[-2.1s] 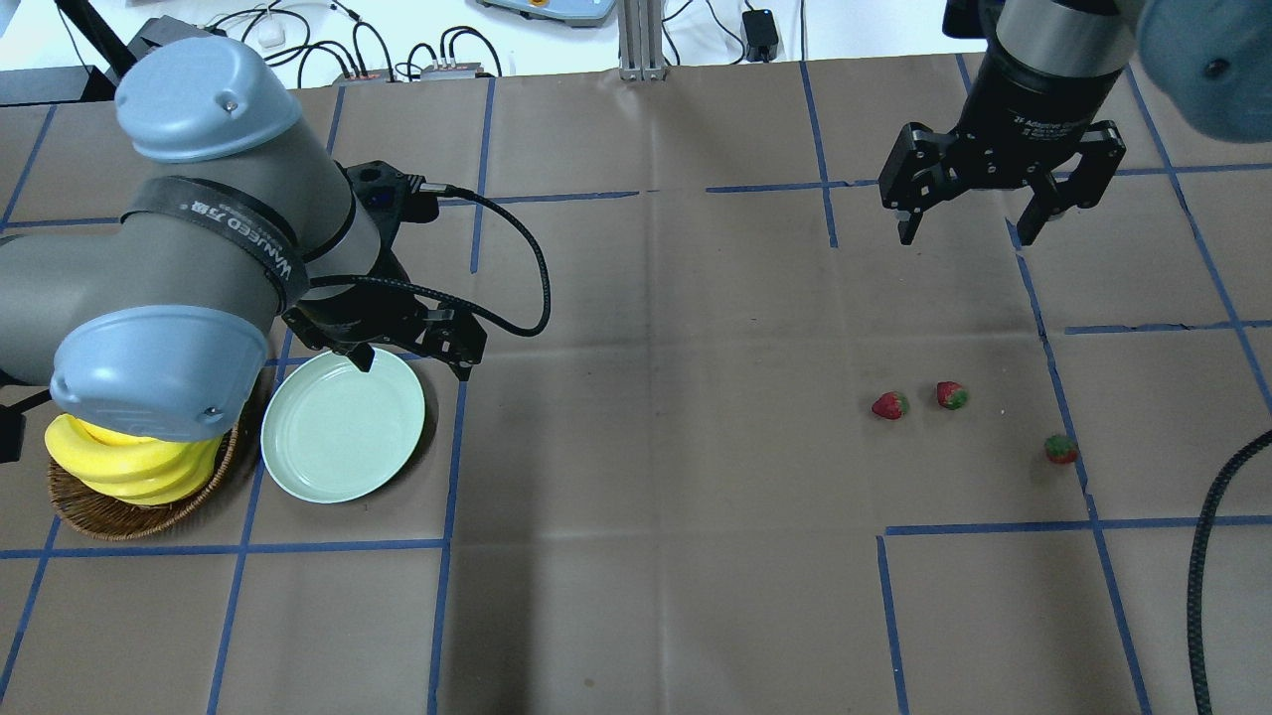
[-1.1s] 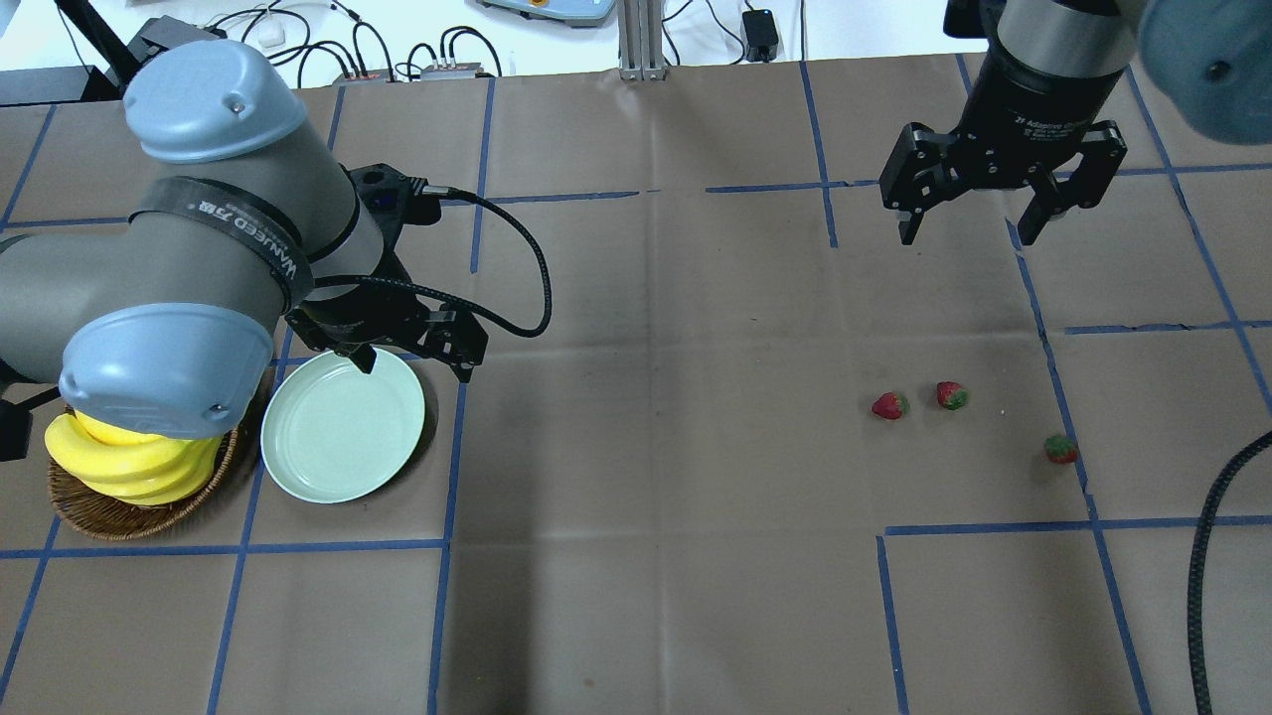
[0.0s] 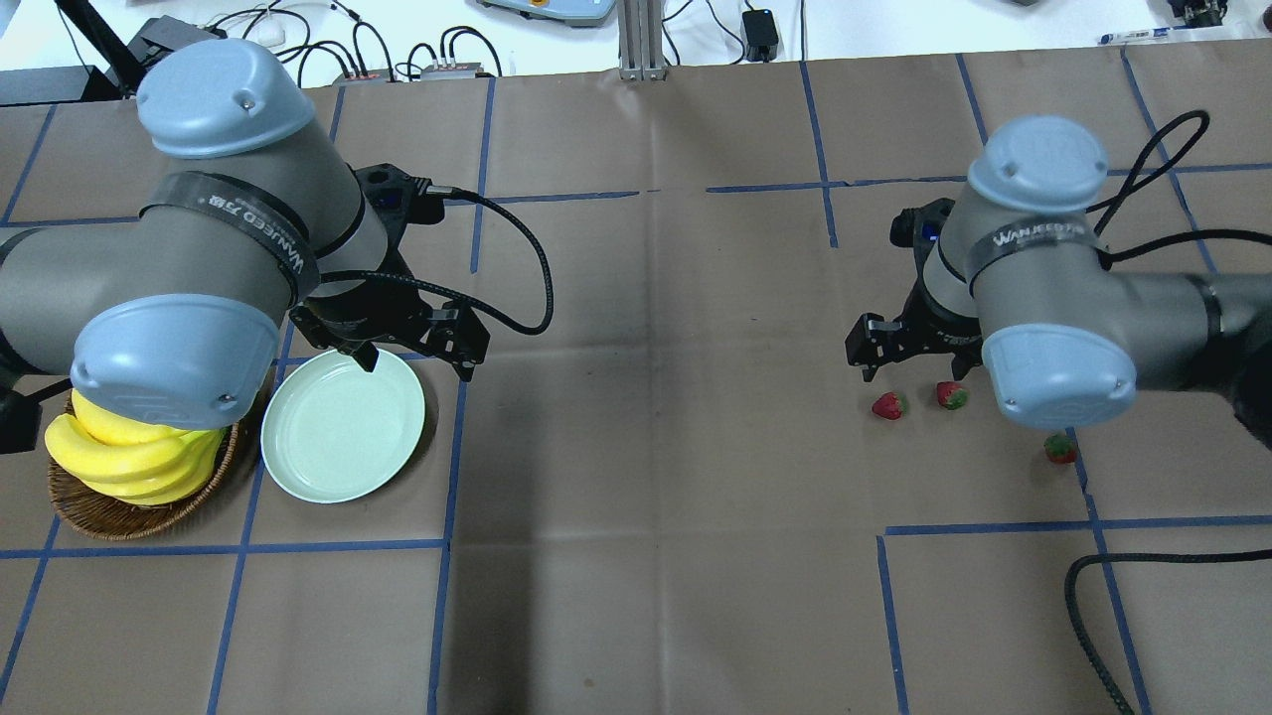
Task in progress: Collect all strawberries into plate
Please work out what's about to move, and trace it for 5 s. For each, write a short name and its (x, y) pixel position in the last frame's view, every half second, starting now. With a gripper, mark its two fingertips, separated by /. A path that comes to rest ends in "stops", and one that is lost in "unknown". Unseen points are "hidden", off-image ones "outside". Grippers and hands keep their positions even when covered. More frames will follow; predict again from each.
red strawberry: (890, 405) (890, 405) (890, 405) (890, 405) (891, 400) (878, 383) (780, 367) (682, 352) (641, 357) (634, 365) (634, 365)
robot's right gripper: (870, 371)/(952, 371) (852, 392)/(926, 391) (849, 397)/(921, 397) (857, 409)/(909, 408) (869, 409)/(901, 409) (873, 382)/(904, 382) (797, 335)/(828, 336) (665, 352)/(694, 355) (627, 358)/(655, 363) (624, 319)/(694, 332) (766, 276)/(848, 281)

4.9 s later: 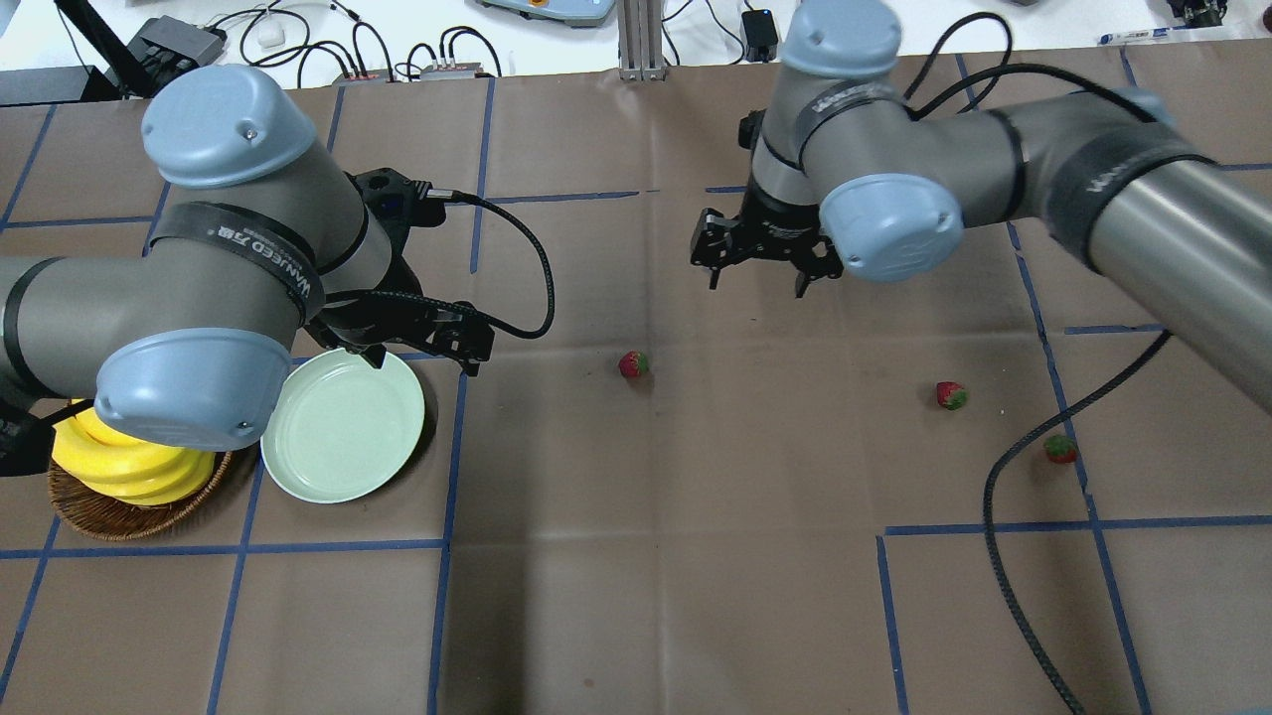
red strawberry: (634, 365) (634, 365) (634, 365) (634, 365) (634, 365) (633, 361) (632, 353) hidden hidden (333, 474) (336, 473)
red strawberry: (952, 395) (952, 395) (952, 395) (952, 395) (952, 395) (953, 395) (957, 391) (937, 355) (847, 307) (711, 325) (651, 342)
robot's left gripper: (388, 362)/(474, 369) (456, 360)/(535, 348) (550, 357)/(621, 353) (581, 364)/(649, 363) (598, 367)/(664, 367) (618, 370)/(652, 370) (602, 349)/(630, 351) (455, 384)/(484, 391) (339, 460)/(367, 469) (307, 465)/(355, 481) (297, 455)/(363, 475)
robot's right gripper: (717, 283)/(795, 292) (861, 286)/(945, 283) (946, 359)/(1023, 350) (929, 406)/(1003, 401) (925, 398)/(996, 394) (934, 392)/(985, 389) (943, 391)/(974, 389) (946, 357)/(972, 355) (835, 302)/(862, 301) (682, 330)/(707, 331) (639, 341)/(663, 343)

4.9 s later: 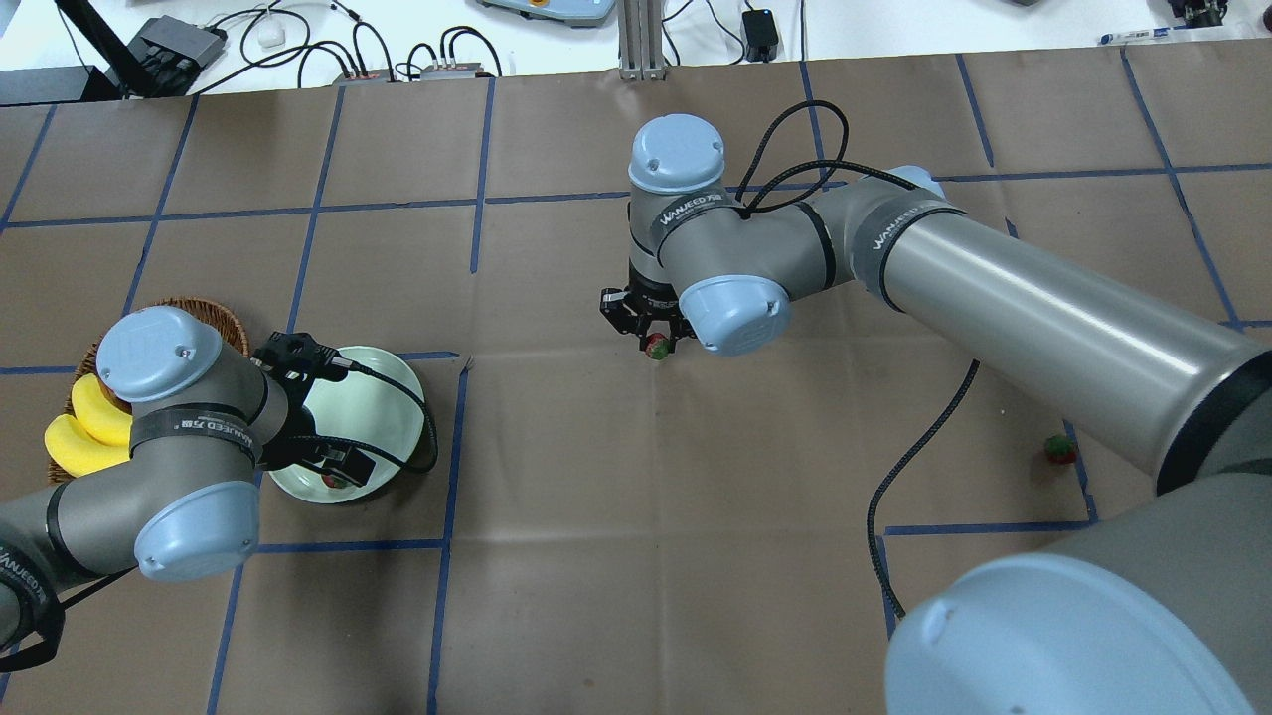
red strawberry: (656, 344) (645, 345) (669, 386) (676, 404) (679, 405) (680, 405) (680, 405) (655, 389) (595, 375) (445, 368) (396, 393)
red strawberry: (1059, 449) (1059, 449) (1059, 449) (1059, 449) (1059, 449) (1059, 449) (1059, 449) (1062, 449) (1067, 434) (1079, 381) (934, 366)
robot's left gripper: (296, 458)/(362, 478) (308, 444)/(374, 461) (349, 423)/(416, 432) (455, 416)/(524, 415) (583, 389)/(654, 384) (650, 384)/(709, 382) (647, 394)/(703, 393) (666, 397)/(690, 398) (593, 356)/(617, 360) (443, 355)/(466, 363) (341, 395)/(363, 404)
robot's right gripper: (647, 343)/(670, 345) (634, 338)/(659, 341) (640, 297)/(707, 305) (796, 258)/(875, 253) (975, 305)/(1053, 294) (1038, 384)/(1115, 376) (1033, 440)/(1107, 435) (1029, 443)/(1101, 438) (1044, 441)/(1077, 439) (1064, 383)/(1091, 380) (937, 315)/(965, 313)

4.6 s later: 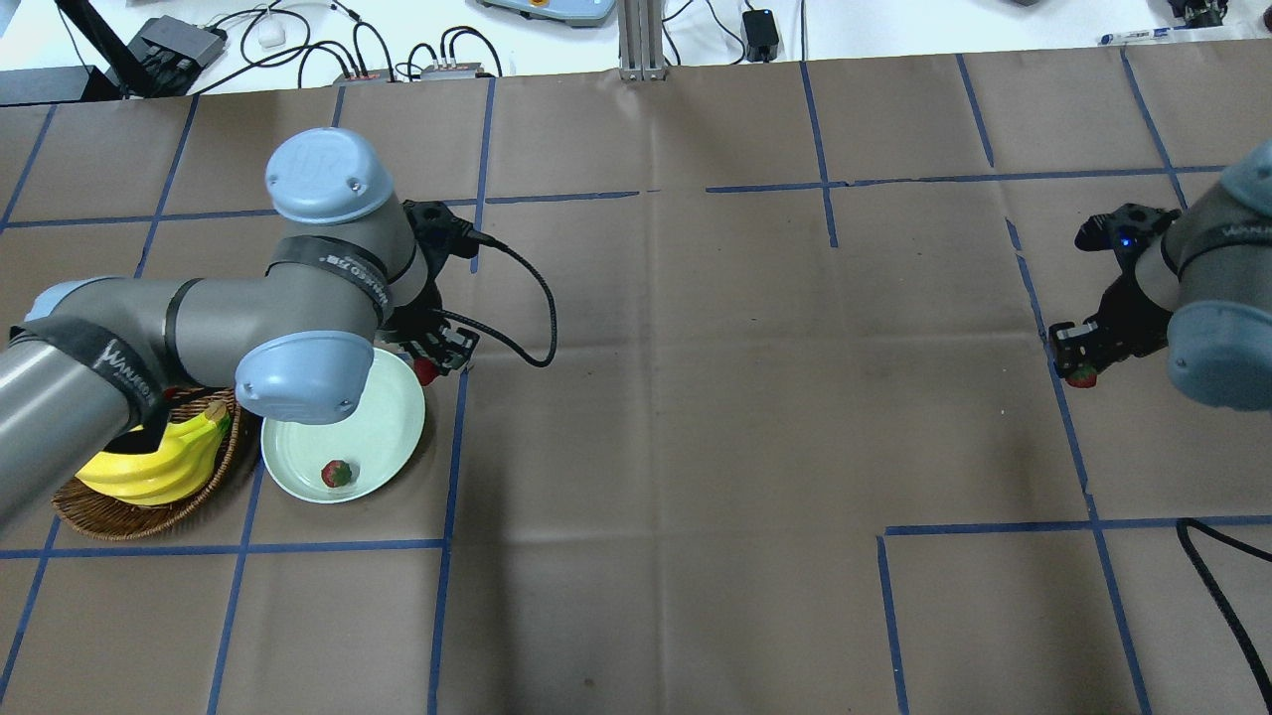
red strawberry: (423, 367) (391, 397) (358, 426) (339, 443) (338, 443) hidden hidden (338, 443) stops
red strawberry: (1081, 373) (910, 365) (738, 356) (639, 362) (637, 385) (635, 389) (634, 390) (634, 393) (634, 393) (634, 391) (623, 386)
robot's left gripper: (424, 360)/(447, 368) (333, 400)/(355, 409) (316, 419)/(341, 429) (314, 409)/(367, 429) (335, 398)/(399, 417) (390, 395)/(459, 407) (495, 387)/(568, 384) (585, 388)/(657, 386) (597, 398)/(665, 402) (610, 393)/(657, 396) (620, 390)/(646, 391)
robot's right gripper: (1059, 369)/(1087, 366) (904, 316)/(932, 314) (695, 343)/(721, 345) (620, 341)/(646, 344) (623, 318)/(683, 326) (755, 247)/(841, 255) (883, 245)/(985, 244) (905, 266)/(1011, 265) (907, 249)/(1015, 247) stops

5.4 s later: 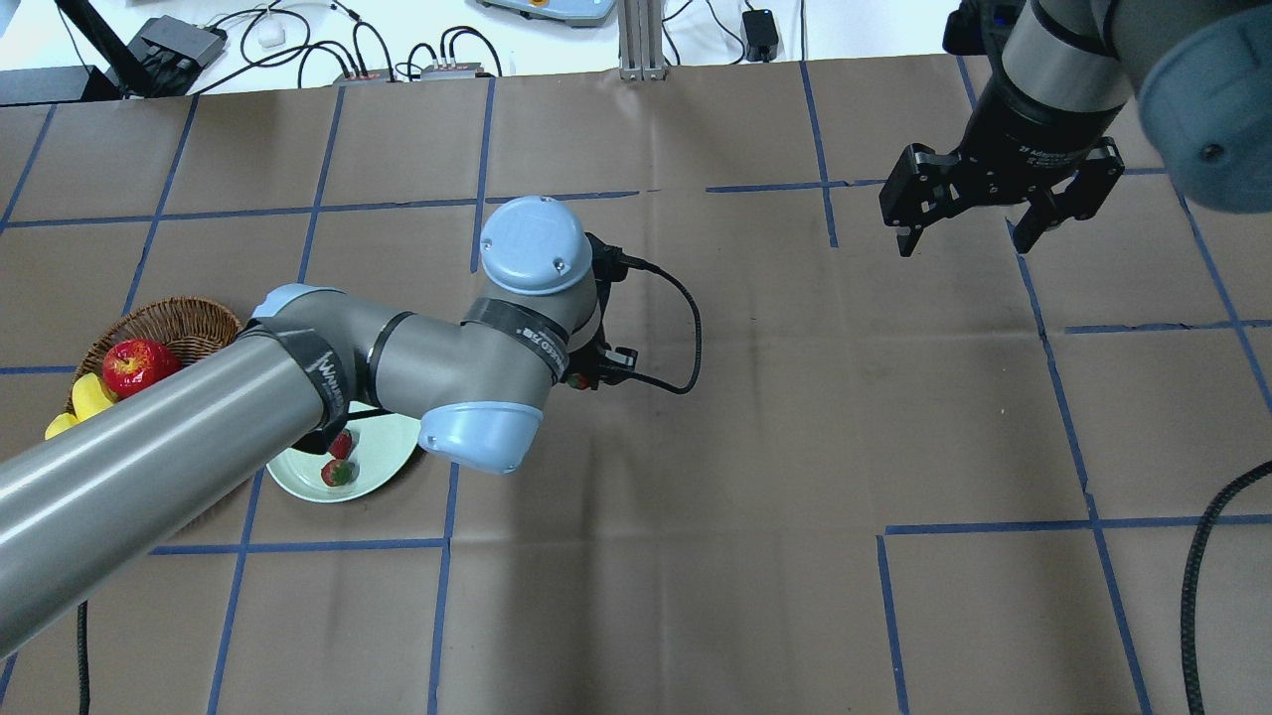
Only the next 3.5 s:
red strawberry: (588, 375) hidden hidden (378, 445) hidden hidden (403, 419) (401, 419)
robot's left gripper: (564, 377)/(591, 383) (392, 421)/(418, 431) (330, 449)/(355, 459) (314, 436)/(368, 456) (317, 416)/(386, 435) (328, 383)/(408, 391) (272, 341)/(372, 344) (253, 352)/(360, 341)

